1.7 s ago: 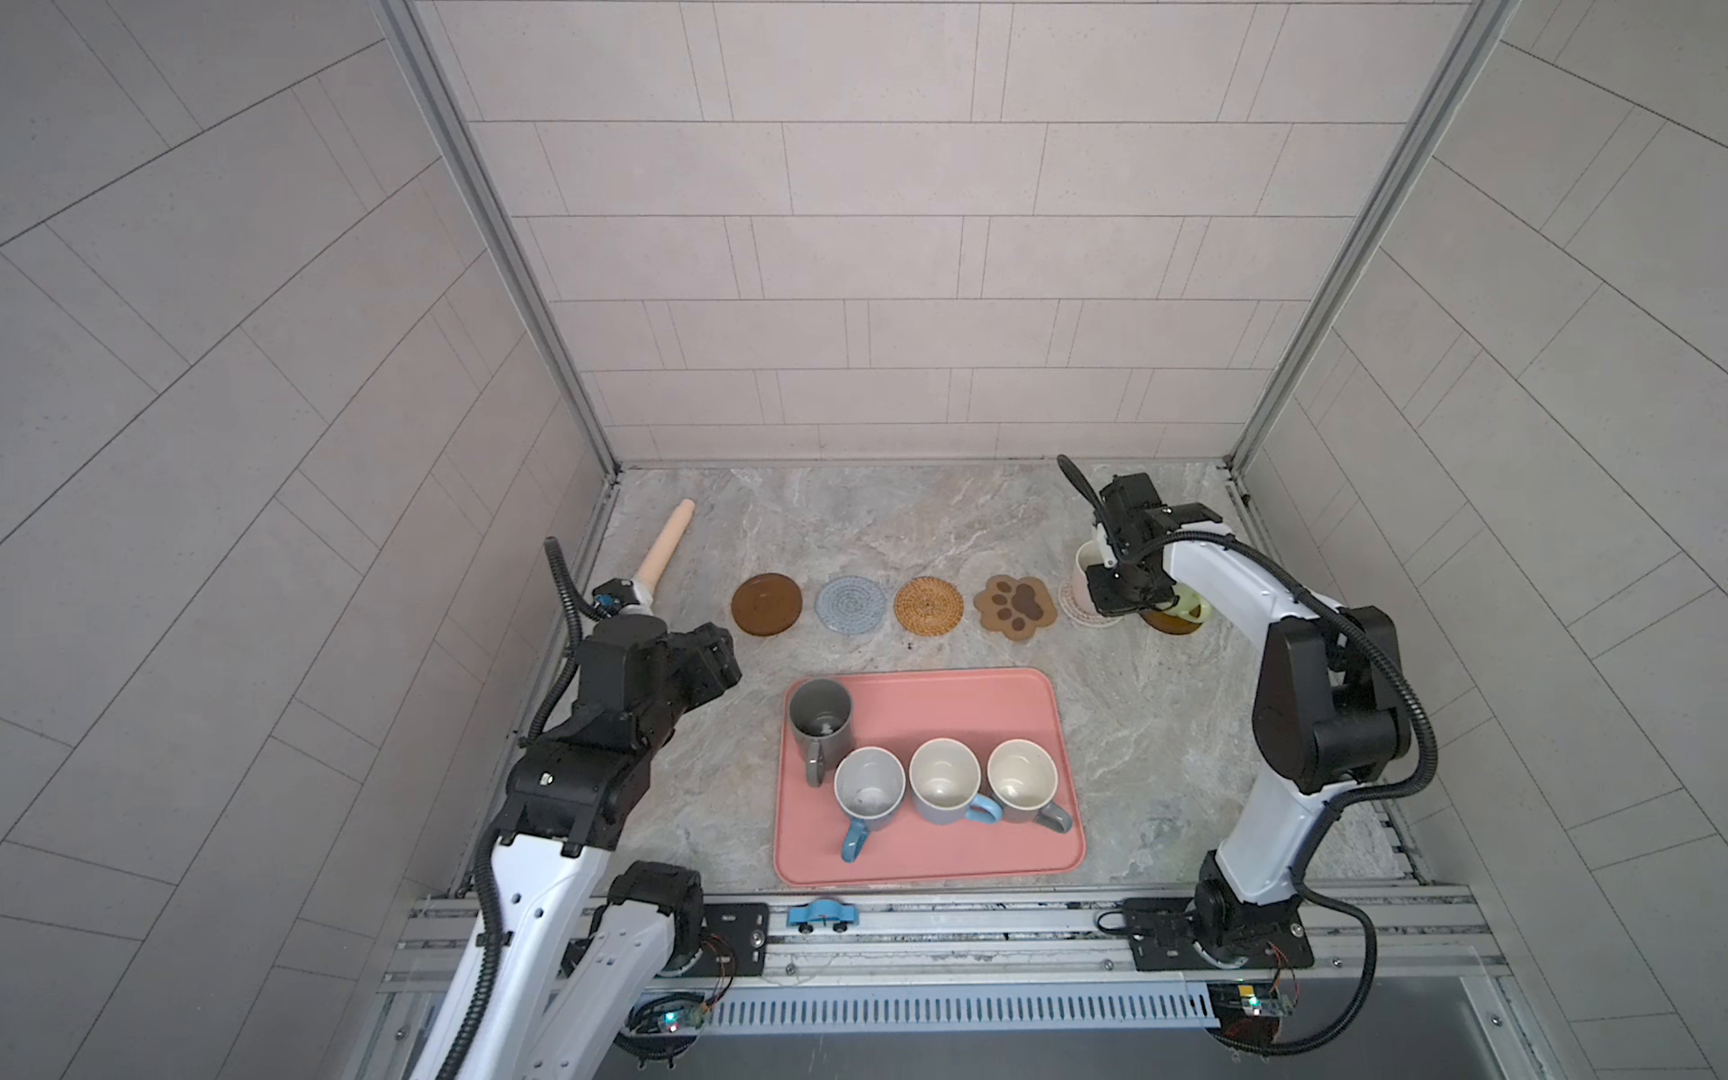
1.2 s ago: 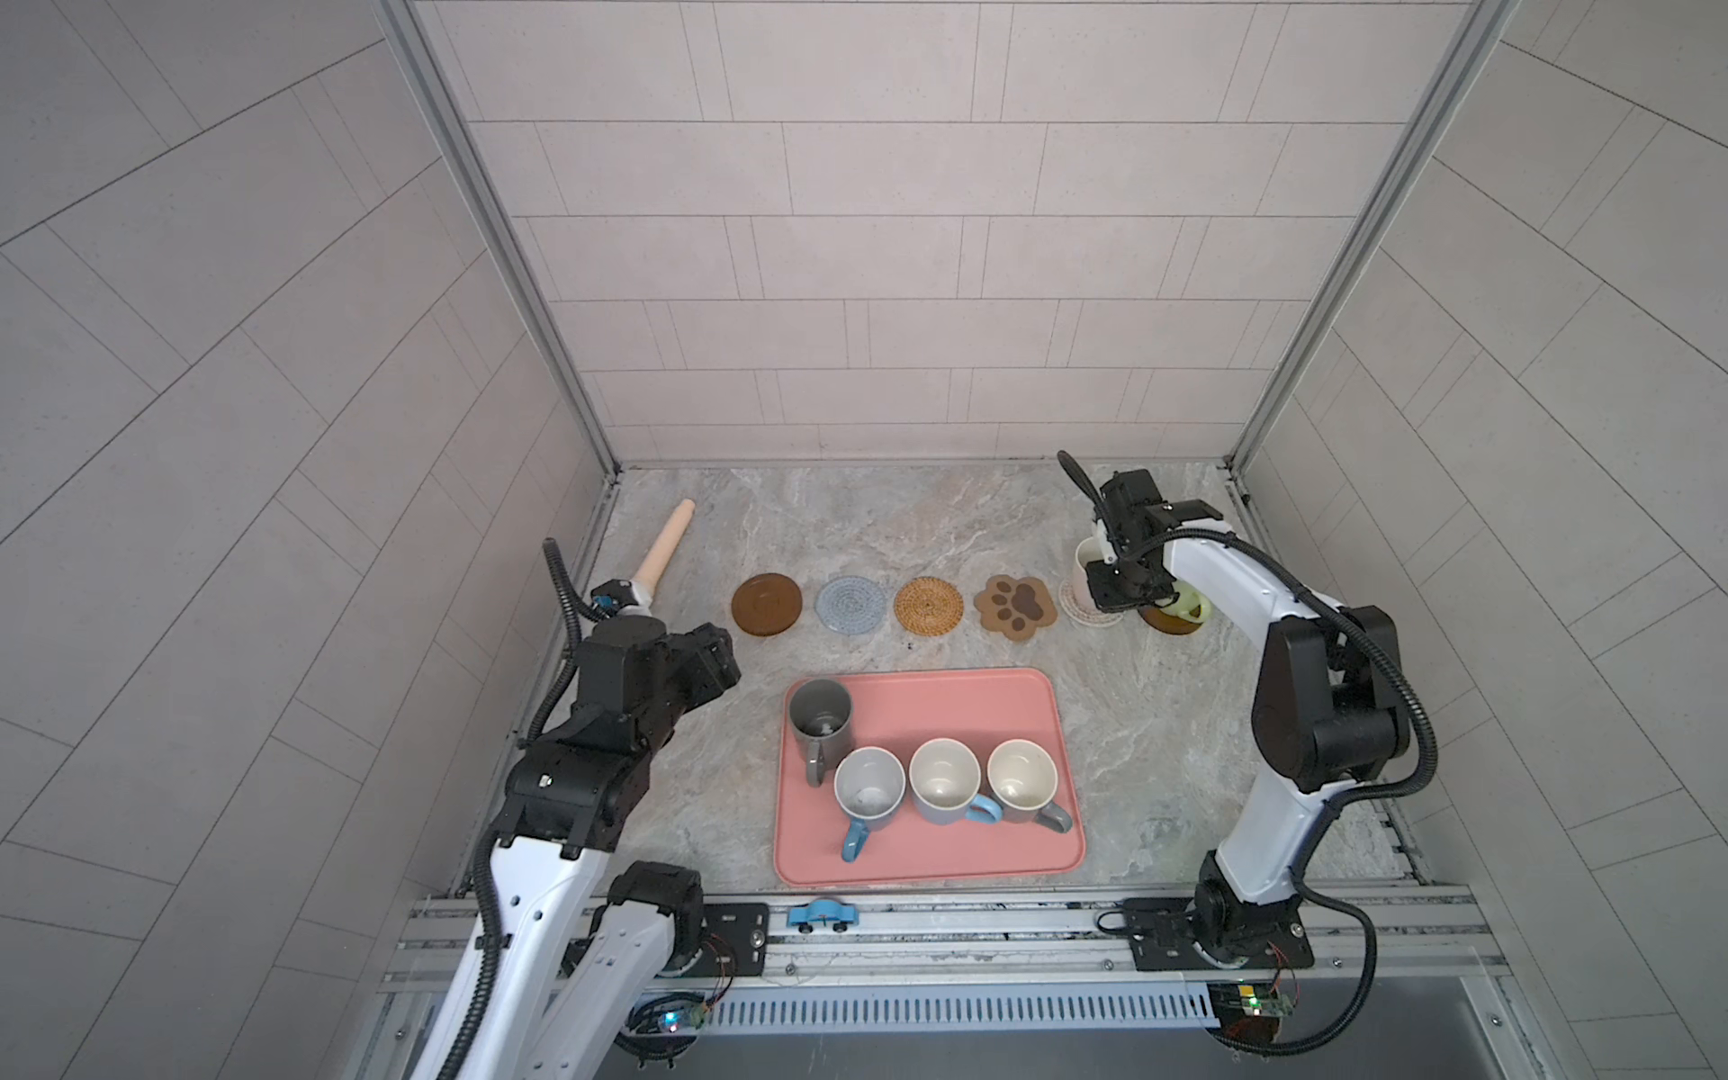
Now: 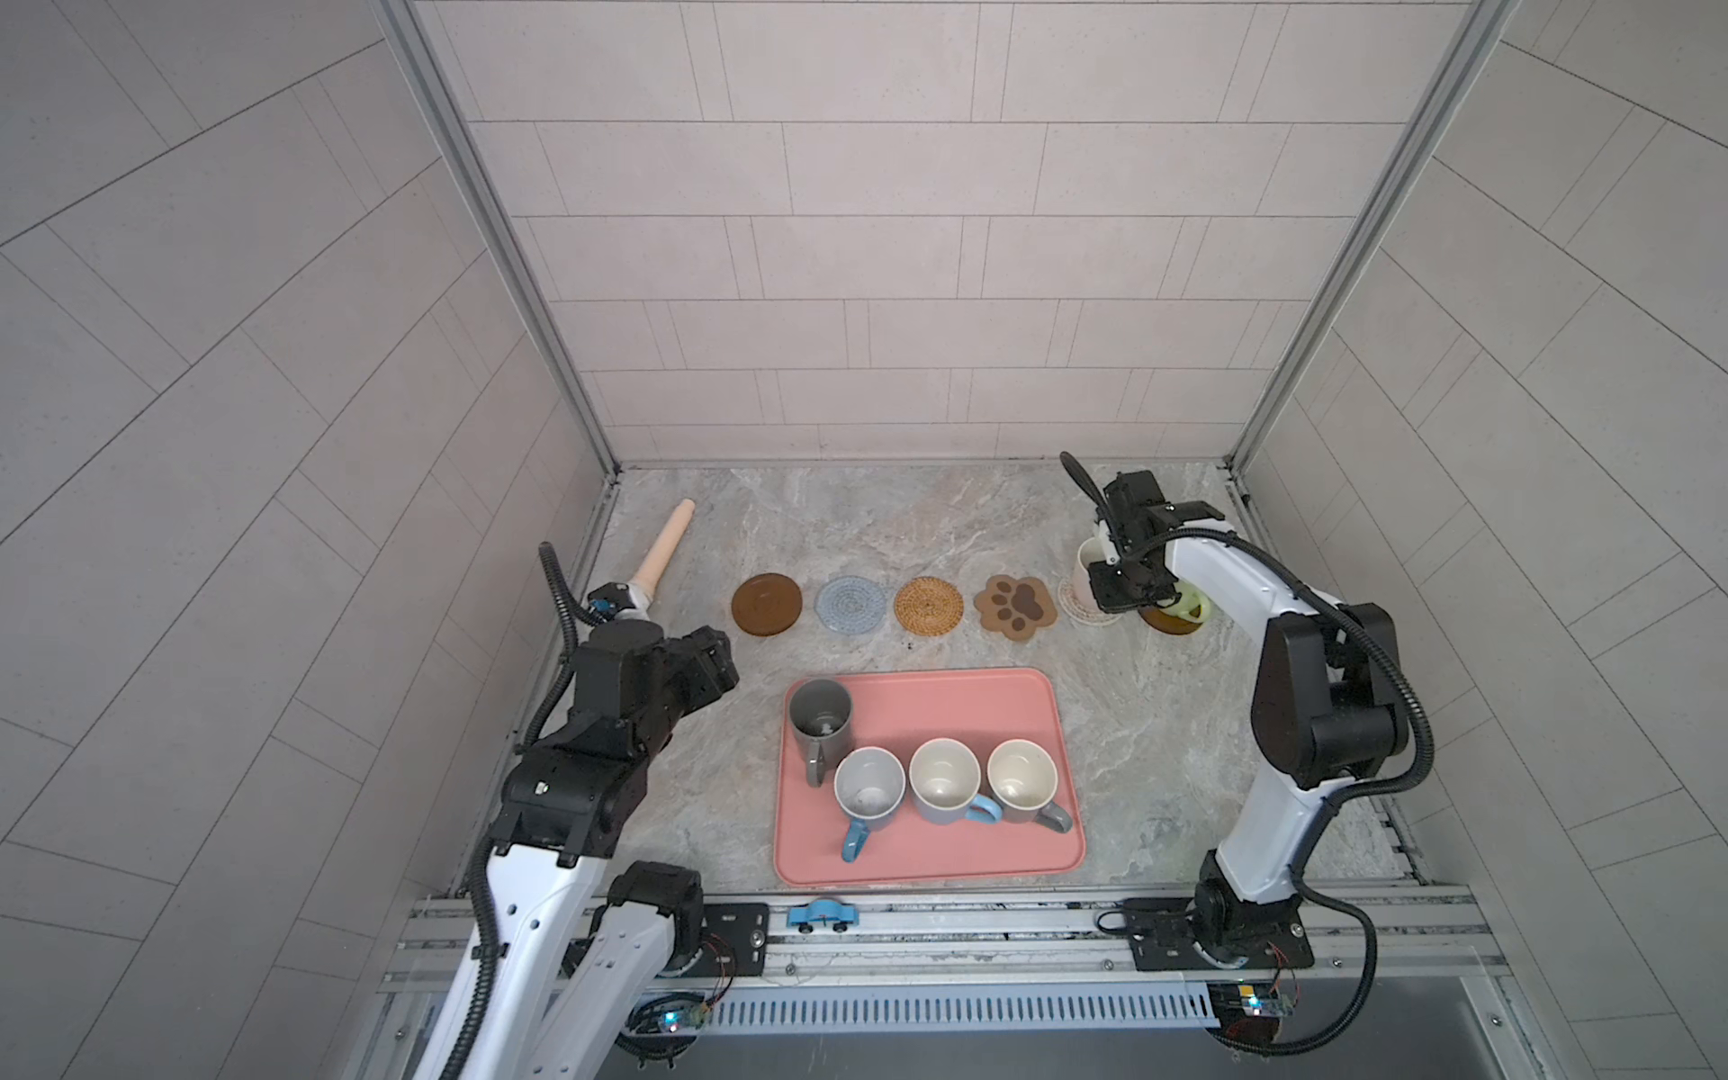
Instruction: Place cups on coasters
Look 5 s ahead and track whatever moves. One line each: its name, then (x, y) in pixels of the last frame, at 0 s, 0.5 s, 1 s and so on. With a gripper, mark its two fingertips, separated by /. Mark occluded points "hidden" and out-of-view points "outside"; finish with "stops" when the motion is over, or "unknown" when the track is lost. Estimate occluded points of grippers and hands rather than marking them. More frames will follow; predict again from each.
right gripper: (1112, 599)/(1123, 594) (1112, 599)/(1126, 594) (1109, 603)/(1130, 594) (1107, 605)/(1131, 594) (1107, 605)/(1131, 594) (1108, 605)/(1134, 594) (1122, 603)/(1149, 593) (1134, 627)/(1160, 617) (1109, 709)/(1132, 693) (1084, 771)/(1106, 751) (1063, 806)/(1083, 784)

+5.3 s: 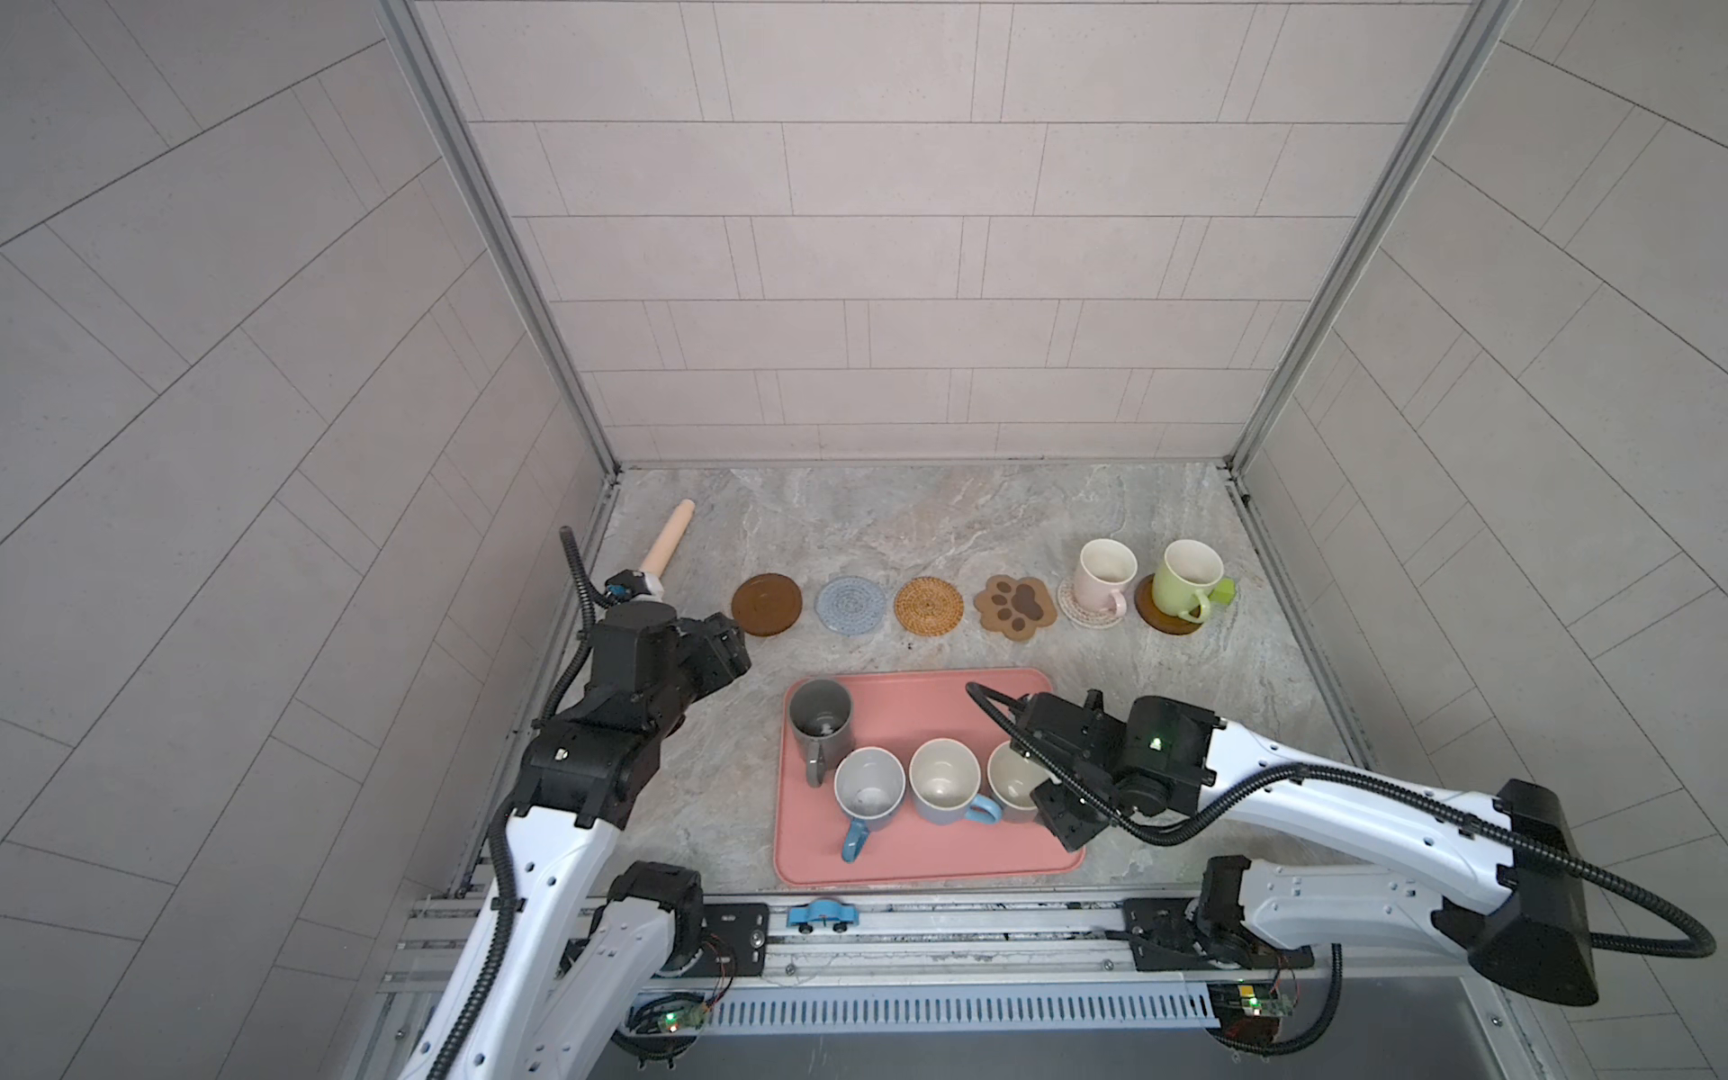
grey mug with cream interior: (1023, 780) (1023, 780) (1022, 779) (1018, 774) (1018, 767) (1016, 757) (1022, 732) (1026, 677) (1027, 615) (1029, 583) (1026, 579)
right gripper: (1053, 815)/(1072, 794) (1047, 821)/(1064, 803) (1044, 819)/(1055, 807) (1042, 811)/(1050, 803) (1042, 805)/(1050, 796) (1037, 795)/(1045, 787) (1040, 773)/(1048, 765) (1038, 717)/(1049, 710) (1031, 652)/(1042, 646) (1031, 616)/(1042, 610) (1029, 609)/(1040, 604)

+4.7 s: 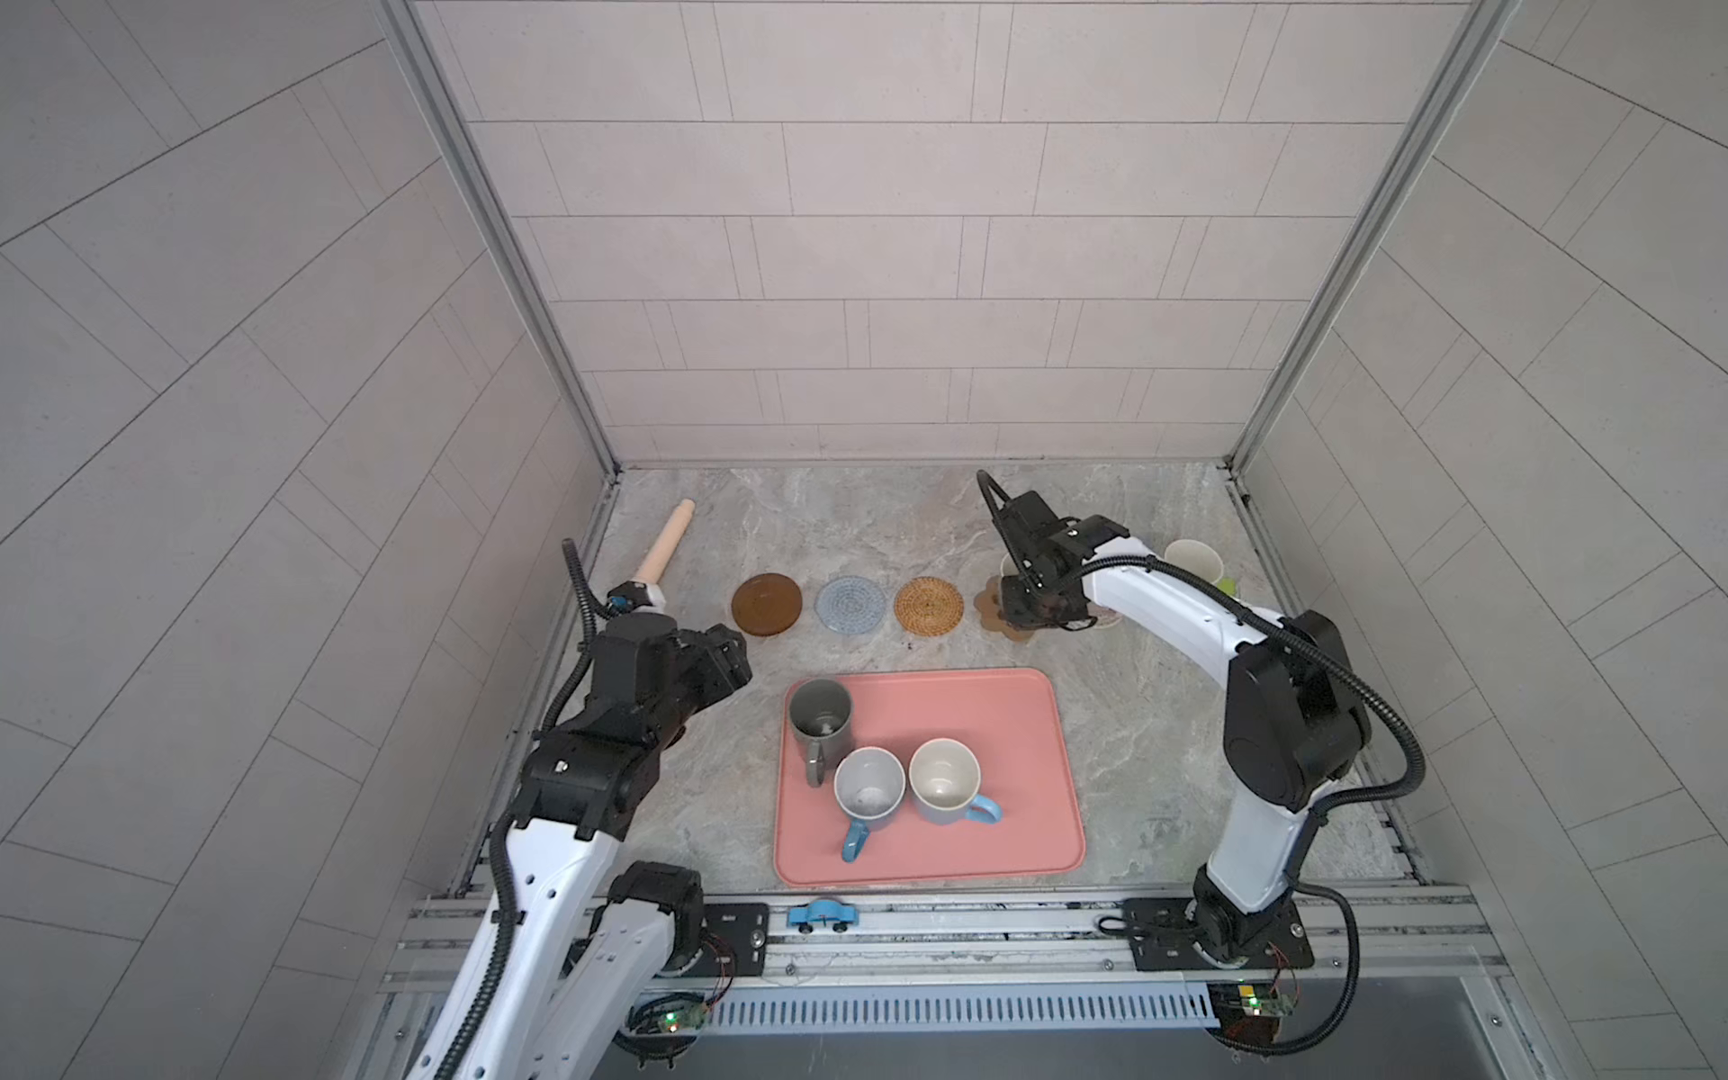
right gripper: (1029, 610)/(1040, 605) (1029, 608)/(1040, 603) (1025, 607)/(1036, 602) (1023, 607)/(1034, 602) (1023, 607)/(1034, 602) (1018, 607)/(1039, 602) (1019, 607)/(1046, 602) (1038, 607)/(1065, 601) (1060, 609)/(1087, 601) (1051, 661)/(1075, 647) (1017, 738)/(1038, 719)

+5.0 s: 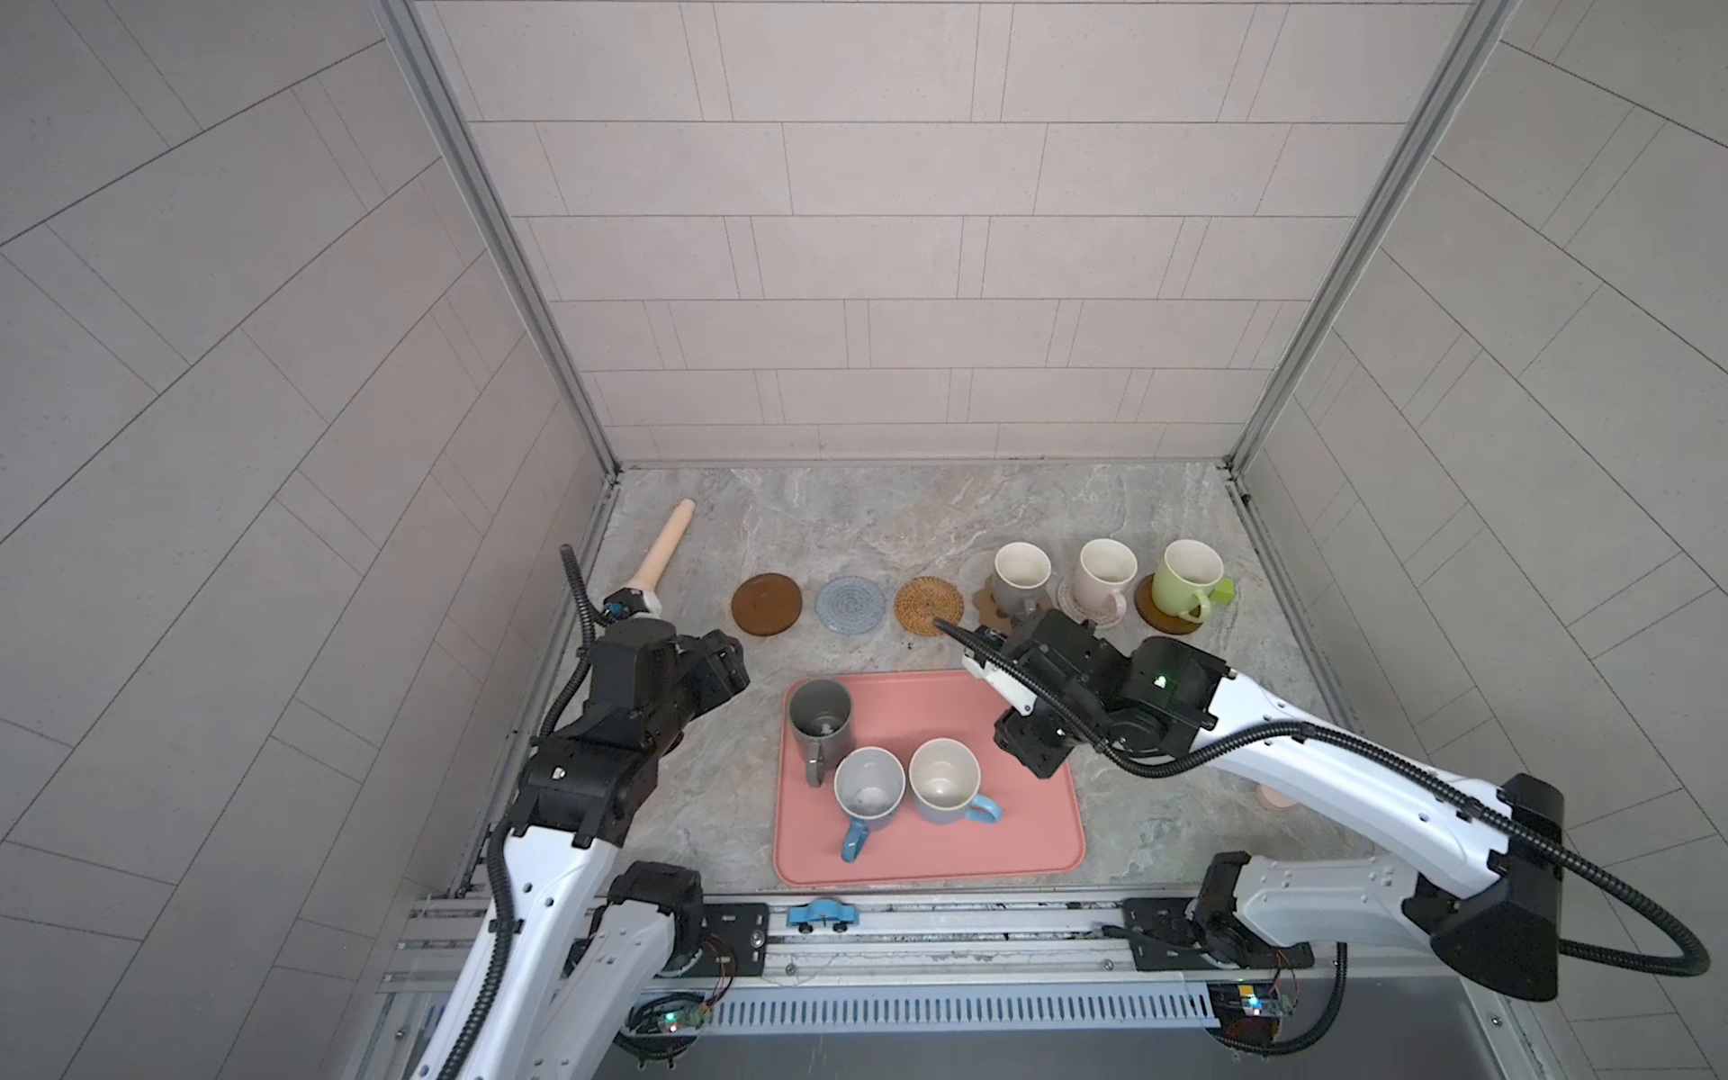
right gripper: (1018, 734)/(1040, 715) (1002, 786)/(1022, 765) (986, 809)/(1003, 788) (978, 811)/(988, 798) (973, 803)/(981, 793) (968, 793)/(976, 784) (964, 786)/(972, 778) (956, 780)/(964, 772) (950, 772)/(959, 764) (936, 735)/(945, 727) (921, 698)/(931, 690)

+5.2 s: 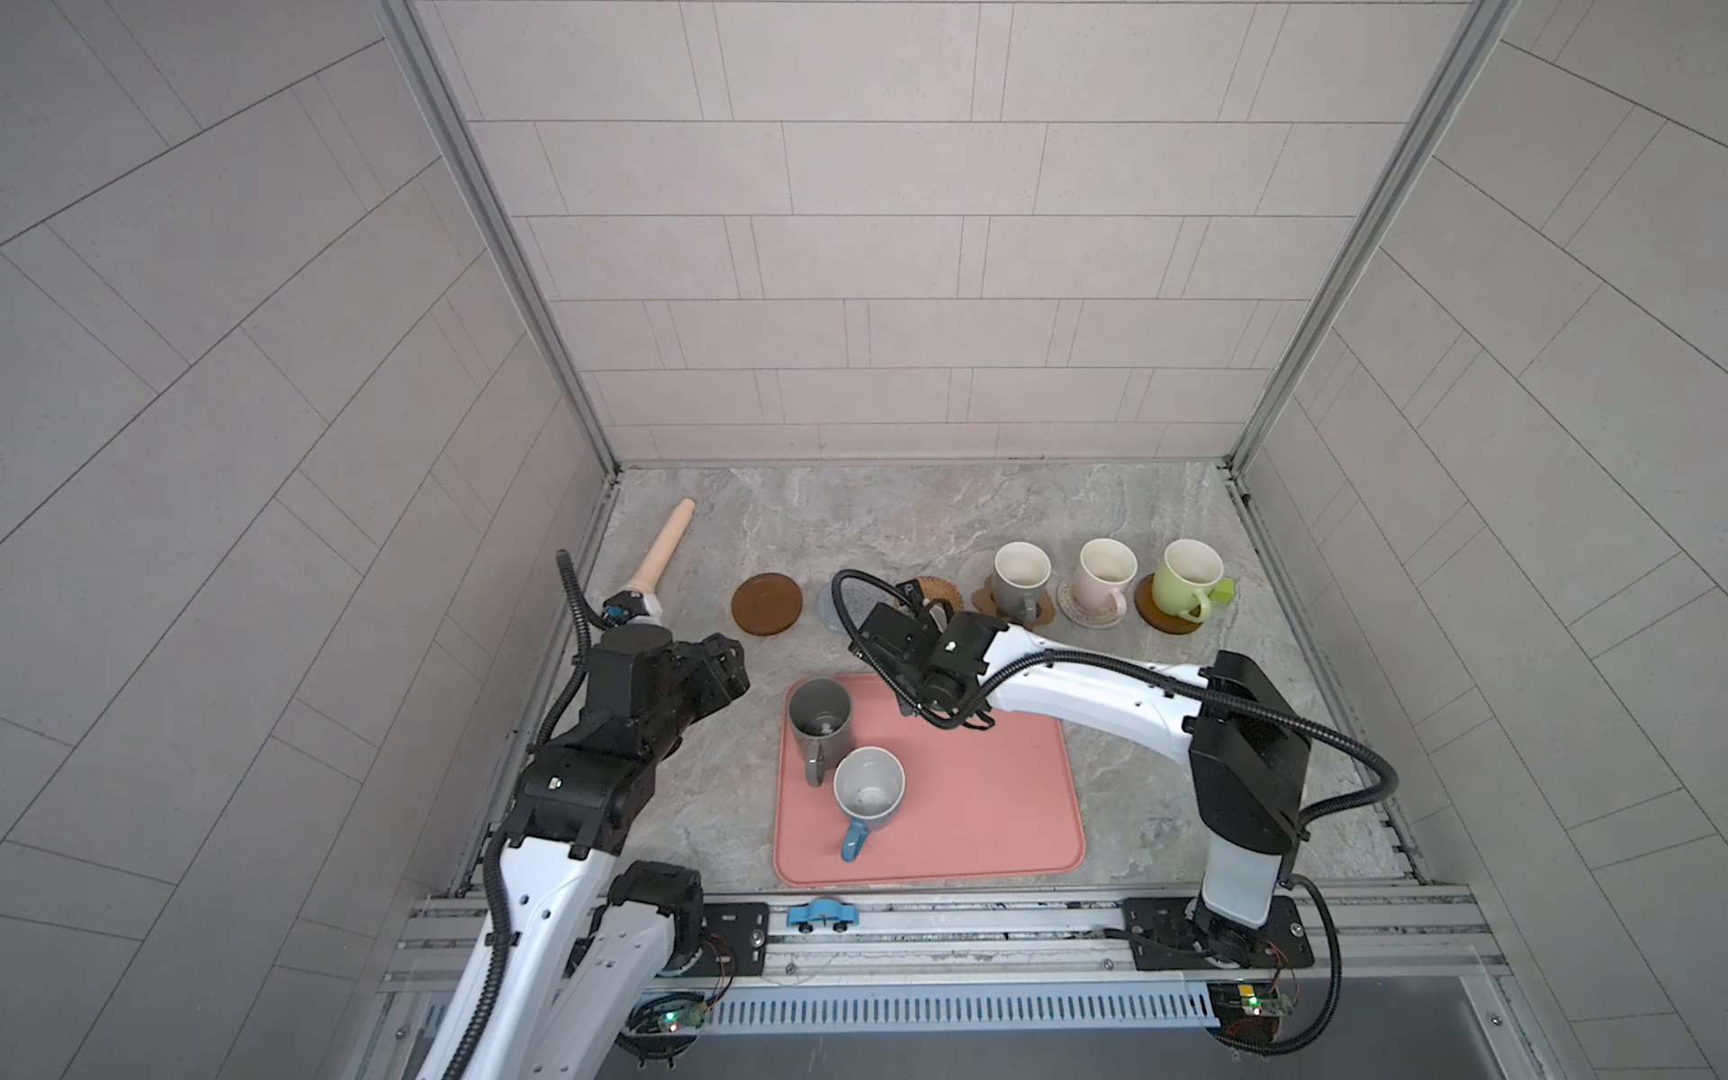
right gripper: (915, 683)/(926, 675) (917, 653)/(927, 645) (918, 624)/(929, 616) (918, 618)/(929, 610) (918, 618)/(929, 610) (918, 618)/(929, 610) (918, 616)/(929, 608) (921, 621)/(932, 613) (917, 623)/(935, 611) (924, 625)/(947, 611) (940, 626)/(964, 613)

